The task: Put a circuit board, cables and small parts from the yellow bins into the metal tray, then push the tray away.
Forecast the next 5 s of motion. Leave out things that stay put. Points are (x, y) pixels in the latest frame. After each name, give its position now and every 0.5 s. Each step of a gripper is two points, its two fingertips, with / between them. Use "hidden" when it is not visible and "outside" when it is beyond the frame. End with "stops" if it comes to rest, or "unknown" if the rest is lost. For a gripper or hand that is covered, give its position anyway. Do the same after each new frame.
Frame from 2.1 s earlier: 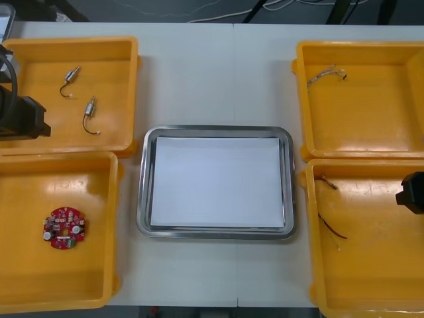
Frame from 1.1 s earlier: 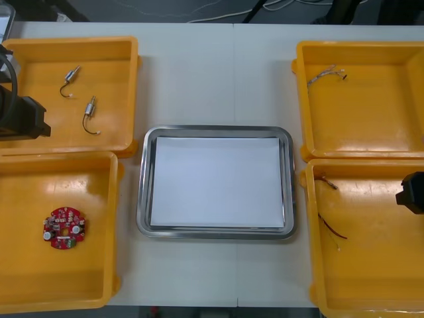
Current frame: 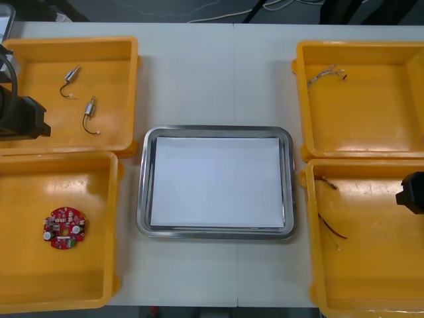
robot's left gripper: (48, 133)/(22, 135) (48, 133)/(22, 135) (48, 133)/(22, 135) (48, 133)/(22, 135) (48, 133)/(22, 135) (48, 133)/(22, 135) (49, 135)/(24, 133) (48, 142)/(23, 141) (31, 168)/(7, 170) (37, 201)/(14, 203) (48, 223)/(26, 220)
robot's right gripper: (398, 201)/outside (398, 201)/outside (398, 201)/outside (398, 201)/outside (398, 201)/outside (398, 201)/outside (389, 210)/(415, 210) (383, 217)/(410, 226) (372, 218)/(396, 237) (364, 217)/(379, 241) (354, 215)/(360, 240)

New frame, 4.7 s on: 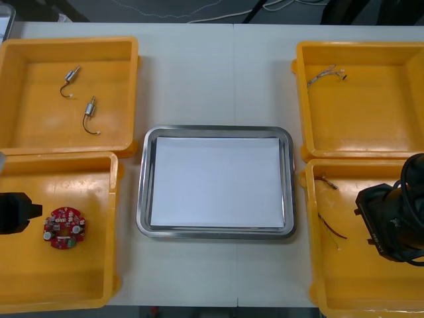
multicoloured cable: (325, 211) (325, 211) (325, 211) (325, 211) (325, 211) (325, 210) (325, 208) (325, 209) (331, 210) (339, 213) (352, 222)
robot's left gripper: (40, 210)/(16, 212) (51, 224)/(28, 222) (67, 230)/(44, 229) (73, 230)/(51, 229) (76, 240)/(55, 235) (83, 243)/(62, 238) (84, 250)/(64, 246) (85, 249)/(64, 246) (82, 247)/(61, 244) (84, 243)/(65, 240) (76, 242)/(73, 242)
robot's right gripper: (358, 215)/(369, 240) (349, 214)/(354, 239) (342, 214)/(344, 238) (335, 209)/(336, 232) (335, 217)/(335, 240) (332, 219)/(331, 240) (331, 230)/(331, 231) (333, 236)/(333, 236) (351, 233)/(351, 233) (369, 229)/(369, 229) (392, 238)/(392, 238)

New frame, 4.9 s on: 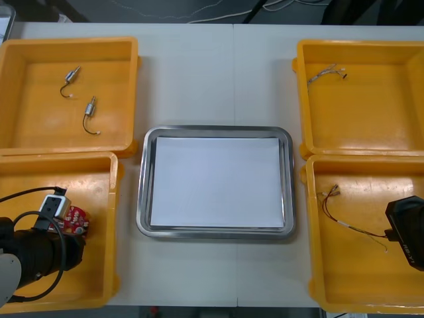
red circuit board: (68, 227) (58, 225) (38, 215) (30, 196) (37, 173) (54, 158) (86, 154) hidden hidden hidden hidden
multicoloured cable: (348, 219) (363, 230) (368, 235) (367, 235) (367, 235) (367, 235) (367, 235) (367, 235) (367, 235) (367, 235) (367, 239)
robot's left gripper: (77, 243)/(71, 242) (74, 242)/(71, 241) (50, 231)/(46, 231) (33, 211)/(28, 210) (33, 185)/(28, 185) (70, 172)/(65, 171) (101, 169)/(96, 170) (125, 170)/(121, 170) (144, 166)/(140, 167) (164, 179)/(160, 180) (176, 192)/(171, 192)
robot's right gripper: (388, 236)/(388, 236) (409, 246)/(409, 246) (403, 237)/(418, 260) (392, 230)/(414, 249) (371, 228)/(395, 232) (367, 230)/(388, 224) (366, 235)/(382, 223) (361, 242)/(376, 229) (353, 248)/(368, 234) (351, 251)/(366, 238) (350, 250)/(363, 238)

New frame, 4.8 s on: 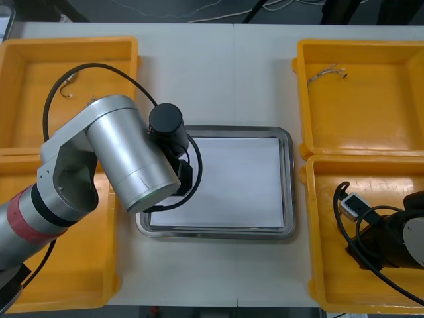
multicoloured cable: (367, 235) (366, 246) (370, 243) (384, 237) (390, 228) (397, 205) (379, 196) (341, 187) (290, 185) hidden hidden
robot's left gripper: (170, 186)/(165, 186) (175, 201)/(170, 201) (182, 208)/(178, 208) (185, 212)/(181, 212) (187, 209)/(183, 210) (193, 209)/(177, 210) (198, 211)/(175, 212) (181, 195)/(157, 198) (143, 155)/(119, 160) (106, 135)/(82, 139) (93, 124)/(70, 125)
robot's right gripper: (349, 251)/(364, 238) (356, 244)/(357, 244) (358, 241)/(358, 241) (375, 235)/(376, 235) (386, 228)/(387, 227) (392, 200)/(393, 199) (370, 196)/(371, 195) (333, 187)/(333, 187) (284, 188)/(284, 188) (256, 200)/(256, 199) (243, 203)/(243, 202)

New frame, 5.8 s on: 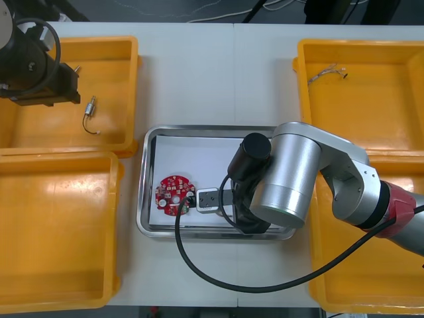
robot's left gripper: (78, 101)/(54, 103) (73, 101)/(51, 101) (85, 96)/(64, 97) (95, 98)/(74, 97) (96, 103)/(77, 99) (102, 107)/(83, 103) (102, 108)/(84, 104) (102, 110)/(83, 106) (100, 118)/(82, 114) stops
robot's right gripper: (240, 215)/(239, 204) (239, 221)/(238, 199) (244, 211)/(250, 188) (256, 171)/(275, 156) (286, 146)/(308, 139) (339, 132)/(364, 131) (367, 135)/(393, 138) (363, 124)/(386, 129) (358, 106)/(380, 111) (343, 78)/(364, 82) (343, 61)/(362, 66)

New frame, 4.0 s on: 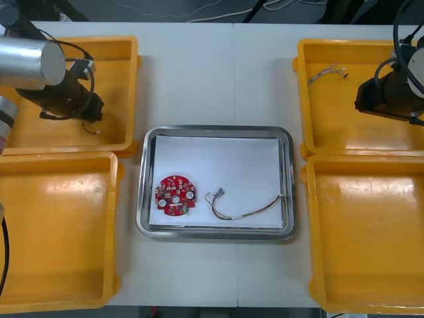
small silver motor with lead: (89, 113) (89, 113) (89, 113) (89, 113) (91, 112) (91, 111) (88, 108) (90, 101) (120, 113) (145, 132) (162, 142)
white cable: (319, 84) (319, 84) (319, 84) (319, 84) (319, 84) (319, 84) (319, 84) (319, 82) (319, 81) (320, 85) (322, 94)
robot's left gripper: (100, 118)/(82, 114) (100, 120)/(81, 116) (98, 119)/(80, 117) (99, 116)/(81, 114) (95, 110)/(90, 110) (96, 114)/(91, 113) (91, 108)/(86, 107) (92, 93)/(86, 93) (124, 110)/(118, 109) (146, 132)/(139, 133) (165, 141)/(159, 141)
robot's right gripper: (358, 106)/(380, 111) (343, 78)/(364, 82) (343, 61)/(362, 66) (347, 60)/(366, 64) (341, 60)/(359, 64) (334, 69)/(352, 73) (332, 71)/(349, 74) (339, 74)/(340, 74) (336, 77)/(338, 78) (334, 89)/(336, 89) (346, 92)/(347, 93)

